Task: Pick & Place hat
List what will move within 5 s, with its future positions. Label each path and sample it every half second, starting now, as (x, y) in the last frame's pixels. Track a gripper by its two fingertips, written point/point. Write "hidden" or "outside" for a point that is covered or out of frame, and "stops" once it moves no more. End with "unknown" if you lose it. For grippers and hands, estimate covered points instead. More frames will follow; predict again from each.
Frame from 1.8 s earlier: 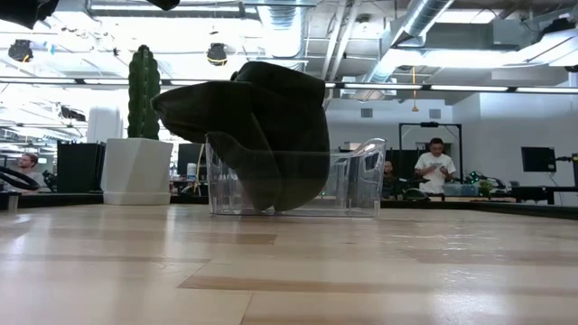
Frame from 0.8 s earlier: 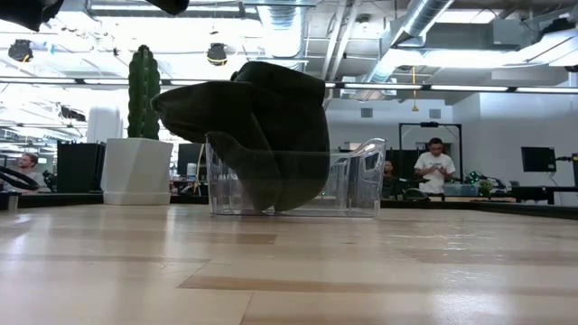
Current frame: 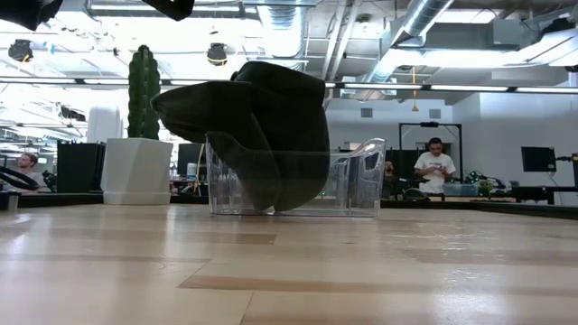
red cloth hat: hidden hidden hidden hidden hidden (341, 23) (329, 75) (308, 121) (312, 126) (300, 132) hidden
robot's right gripper: outside outside outside outside outside outside (314, 35)/(314, 35) (298, 93)/(298, 93) (305, 100)/(305, 100) (295, 98)/(295, 98) (260, 117)/(260, 117)

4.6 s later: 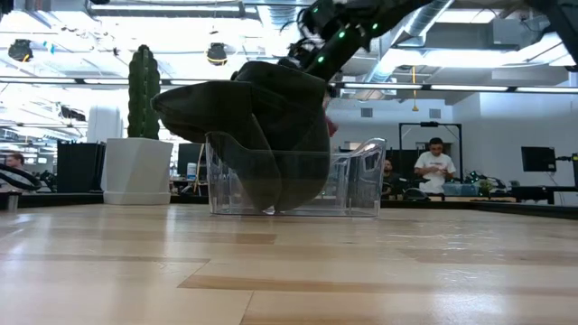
robot's right gripper: (285, 107)/(285, 107) (259, 116)/(259, 116) (245, 112)/(245, 112) (236, 106)/(241, 110) (233, 101)/(241, 107) (249, 98)/(256, 103) (246, 90)/(250, 94) (242, 89)/(242, 90) (246, 95)/(248, 98) (270, 74)/(274, 79) (340, 23)/(340, 28)

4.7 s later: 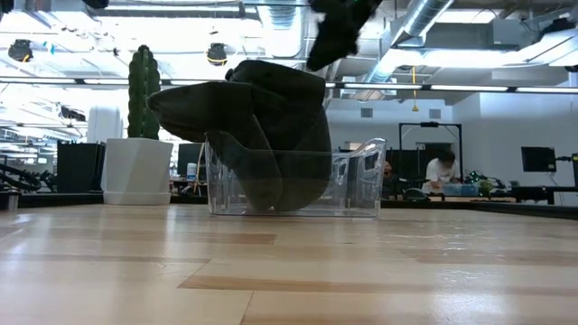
robot's left gripper: outside outside (178, 43)/(169, 30) (168, 59)/(159, 46) stops
robot's right gripper: (304, 68)/(307, 72) (380, 8)/(378, 15) (459, 61)/(453, 68) (470, 80)/(464, 85) stops

